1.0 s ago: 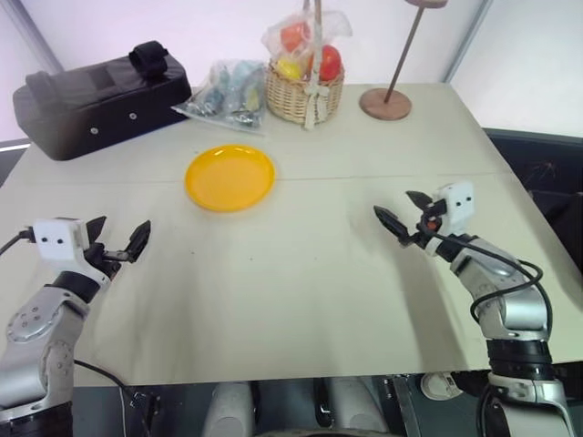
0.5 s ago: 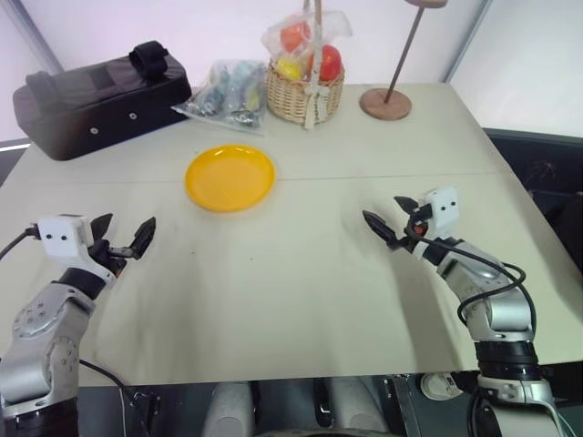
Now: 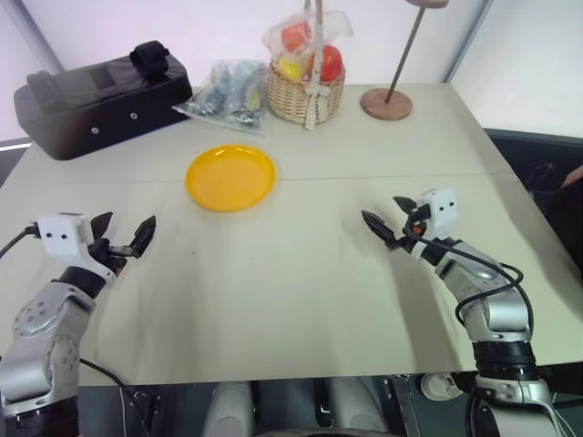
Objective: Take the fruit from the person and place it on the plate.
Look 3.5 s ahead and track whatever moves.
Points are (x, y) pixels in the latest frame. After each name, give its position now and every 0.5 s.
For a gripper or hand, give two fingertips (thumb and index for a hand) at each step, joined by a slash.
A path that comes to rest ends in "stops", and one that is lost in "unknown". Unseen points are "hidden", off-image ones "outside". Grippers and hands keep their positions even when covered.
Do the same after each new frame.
yellow pear: hidden hidden (234, 119) (229, 121) (223, 130) (218, 145) (215, 153) (228, 154)
left gripper: (112, 212)/(155, 216) (115, 210)/(157, 214) (119, 208)/(161, 212) (130, 199)/(170, 207) (186, 160)/(221, 174) (212, 153)/(244, 162) (207, 162)/(234, 168) (217, 163)/(243, 167)
right gripper: (361, 210)/(393, 197) (362, 210)/(393, 197) (362, 210)/(394, 196) (342, 212)/(367, 188) (321, 209)/(343, 180) (326, 208)/(351, 181) stops
human hand: outside outside (239, 126)/(205, 114) (231, 127)/(199, 115) (224, 135)/(193, 123) (233, 143)/(205, 131) (281, 121)/(271, 111) outside

